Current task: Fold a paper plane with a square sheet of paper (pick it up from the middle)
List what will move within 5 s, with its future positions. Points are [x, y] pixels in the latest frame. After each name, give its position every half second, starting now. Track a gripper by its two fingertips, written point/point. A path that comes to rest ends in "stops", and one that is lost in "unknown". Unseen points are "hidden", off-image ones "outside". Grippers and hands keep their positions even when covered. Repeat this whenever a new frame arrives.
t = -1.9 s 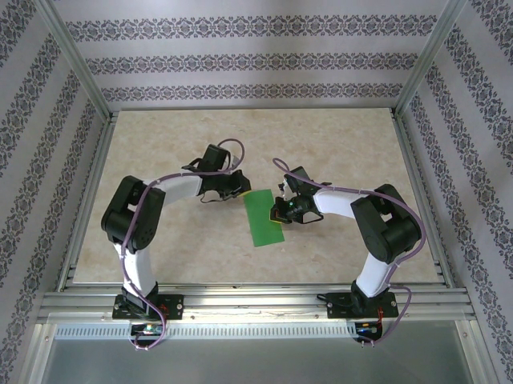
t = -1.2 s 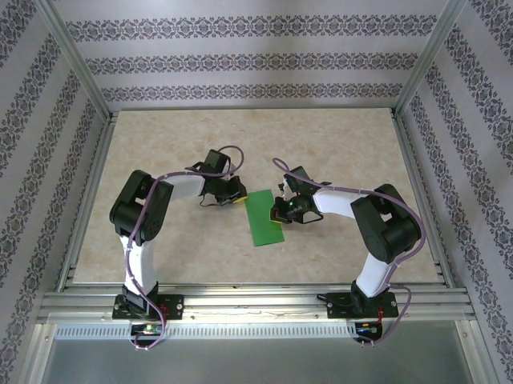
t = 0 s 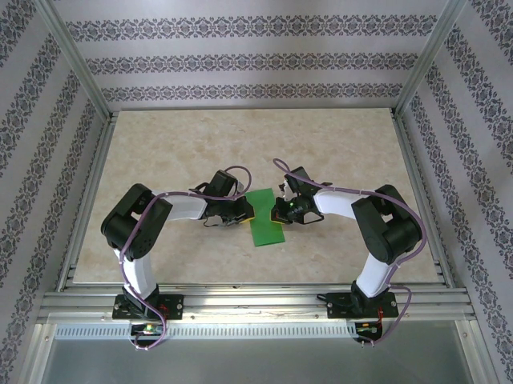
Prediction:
robot's left gripper: [251, 217]/[254, 216] [258, 215]/[259, 215] [253, 229]/[254, 228] [255, 221]/[256, 221] [253, 223]/[254, 222] [259, 236]/[261, 235] [256, 239]/[257, 238] [259, 244]/[261, 243] [258, 243]/[260, 242] [261, 244]/[263, 243] [259, 247]/[261, 247]

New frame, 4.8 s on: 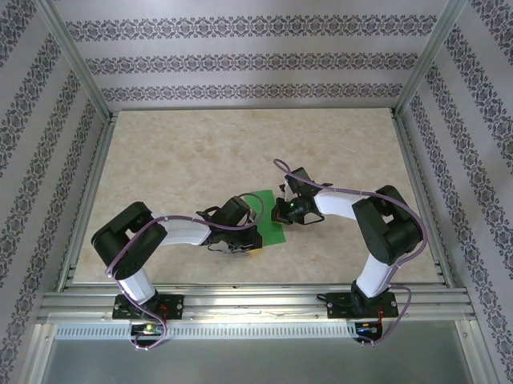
robot's left gripper: [260, 247]/[262, 247] [259, 245]/[261, 244] [260, 241]/[262, 241] [254, 221]/[257, 220] [259, 196]/[261, 195] [257, 199]/[259, 198] [255, 205]/[258, 204] [256, 204]/[258, 203] [259, 203]/[261, 202] [265, 197]/[268, 196] [263, 194]/[270, 196]
robot's right gripper: [274, 220]/[274, 220] [274, 220]/[274, 220] [274, 220]/[274, 220] [275, 221]/[275, 221] [279, 212]/[281, 212] [290, 223]/[293, 225] [286, 228]/[291, 231] [284, 233]/[291, 237] [279, 227]/[285, 232] [280, 218]/[285, 223] [278, 214]/[281, 217]

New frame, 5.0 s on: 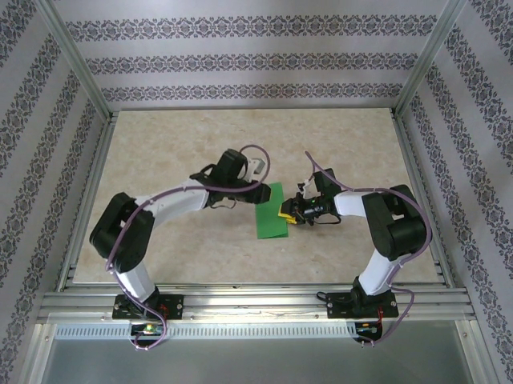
robot's left gripper: [262, 194]/[270, 195] [276, 231]/[286, 243] [278, 220]/[285, 231] [280, 226]/[281, 227] [282, 222]/[282, 223] [283, 223]/[283, 223] [283, 223]/[283, 224] [281, 224]/[281, 225] [271, 227]/[277, 233] stops
robot's right gripper: [278, 214]/[281, 217] [277, 212]/[280, 215] [277, 212]/[280, 215] [277, 211]/[281, 215] [298, 203]/[304, 207] [292, 216]/[294, 219] [284, 213]/[289, 219] [277, 214]/[279, 217] [277, 214]/[278, 214] stops

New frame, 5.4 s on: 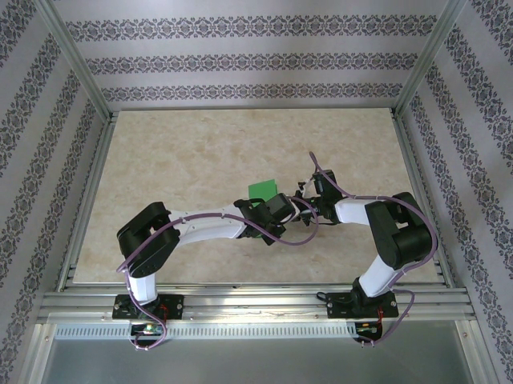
robot's left gripper: [273, 225]/[275, 228] [273, 228]/[273, 229] [272, 222]/[273, 223] [275, 222]/[275, 222] [275, 218]/[275, 218] [273, 221]/[274, 221] [275, 222]/[276, 222] [275, 222]/[275, 222] [273, 217]/[273, 217] [264, 219]/[265, 219] [264, 221]/[264, 221]
robot's right gripper: [276, 211]/[276, 212] [283, 206]/[287, 211] [291, 219]/[292, 219] [282, 227]/[282, 227] [287, 231]/[288, 231] [290, 231]/[290, 231] [281, 224]/[281, 224] [278, 223]/[278, 223] [282, 225]/[282, 225] stops

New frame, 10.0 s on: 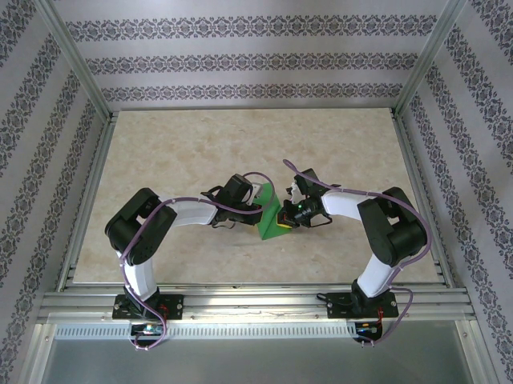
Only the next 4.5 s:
robot's right gripper: [278, 224]/[278, 224] [278, 224]/[278, 224] [278, 224]/[278, 224] [278, 224]/[278, 224] [276, 215]/[276, 215] [268, 209]/[268, 209] [270, 216]/[270, 216] [268, 207]/[269, 207] [273, 210]/[273, 210] [278, 208]/[278, 208]

